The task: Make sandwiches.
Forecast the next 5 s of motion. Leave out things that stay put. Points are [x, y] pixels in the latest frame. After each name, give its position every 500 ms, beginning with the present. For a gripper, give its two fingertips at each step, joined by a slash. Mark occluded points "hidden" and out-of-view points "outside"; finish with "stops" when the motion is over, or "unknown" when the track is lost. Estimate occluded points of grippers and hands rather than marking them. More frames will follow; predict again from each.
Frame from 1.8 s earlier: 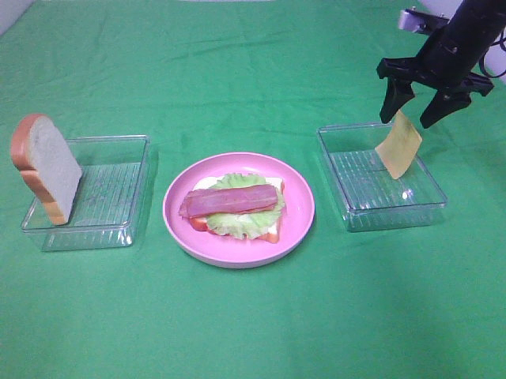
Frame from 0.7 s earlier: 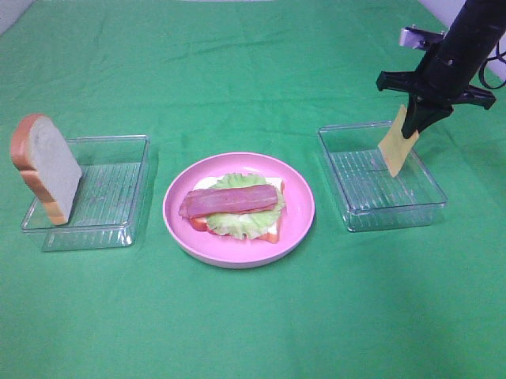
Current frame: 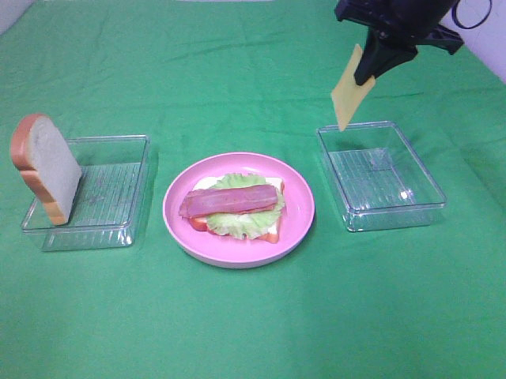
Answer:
yellow cheese slice: [352, 88] [246, 154] [228, 171] [219, 184] [223, 189] [228, 193] [232, 197] stops
right gripper: [359, 84]/[366, 80] [250, 152]/[257, 147] [236, 170]/[243, 165] [232, 182]/[240, 178] [267, 163]/[298, 153] [302, 144]/[356, 128] [328, 130]/[399, 110] outside outside outside outside

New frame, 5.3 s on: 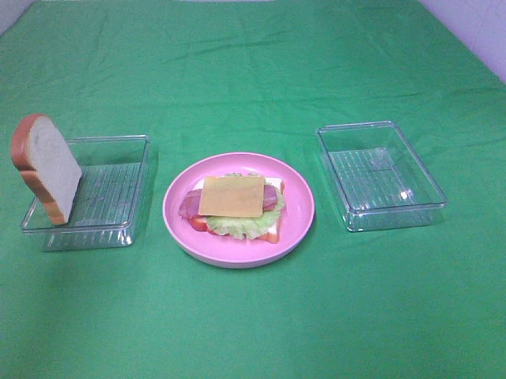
white bread slice: [46, 168] [46, 168] [46, 168] [46, 168] [46, 168] [52, 144] [98, 145] [165, 165] [232, 184] [241, 187] [230, 198]
left gripper: outside [43, 110]/[0, 112] [39, 133]/[0, 137] [61, 147]/[0, 153] [51, 151]/[14, 148] [51, 127]/[20, 122] [95, 129]/[64, 125] [159, 148]/[130, 148] [223, 166]/[196, 170] [233, 168]/[203, 174] [226, 157]/[175, 169]

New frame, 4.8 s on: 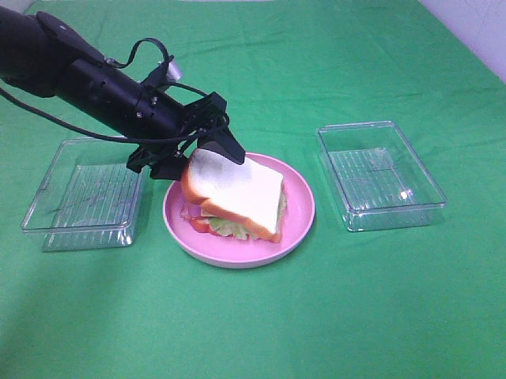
white bread slice: [233, 193] [225, 203] stops
left gripper: [241, 163]/[188, 181] [198, 143]/[150, 149] [89, 78]/[25, 69] outside outside outside outside outside outside outside outside

